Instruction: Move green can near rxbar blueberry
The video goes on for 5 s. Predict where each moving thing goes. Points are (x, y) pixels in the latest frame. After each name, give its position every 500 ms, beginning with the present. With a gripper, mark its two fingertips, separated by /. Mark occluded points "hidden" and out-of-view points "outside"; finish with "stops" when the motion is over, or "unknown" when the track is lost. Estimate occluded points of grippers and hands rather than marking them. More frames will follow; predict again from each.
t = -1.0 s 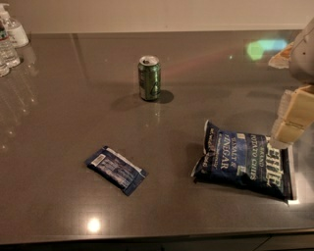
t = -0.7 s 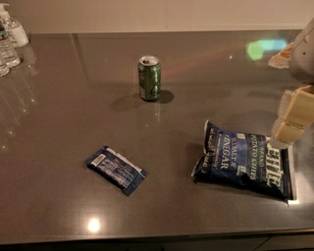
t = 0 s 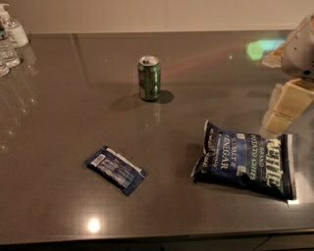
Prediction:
robot gripper: (266, 135)/(263, 63) (244, 126)/(247, 61) (222, 117)/(228, 58) (204, 111)/(212, 56) (189, 105)/(199, 56) (177, 101)/(190, 55) (165, 97)/(180, 54) (155, 94)/(170, 54) (145, 91)/(160, 54) (142, 87)/(152, 60) (141, 84)/(147, 65)

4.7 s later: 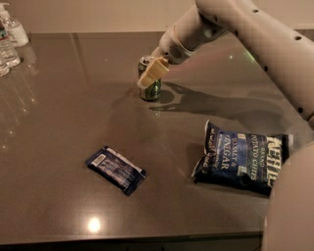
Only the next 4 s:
green soda can: (149, 78) (150, 79) (148, 81) (145, 92) (142, 104) (139, 115) (138, 124) (137, 126) (137, 128)
robot gripper: (141, 86)/(148, 62) (141, 83)/(147, 67) (140, 85)/(145, 71) (137, 96)/(141, 79) (134, 109)/(138, 90) (131, 121)/(136, 101) (130, 130)/(134, 110) (130, 133)/(134, 112) (130, 136)/(133, 115)

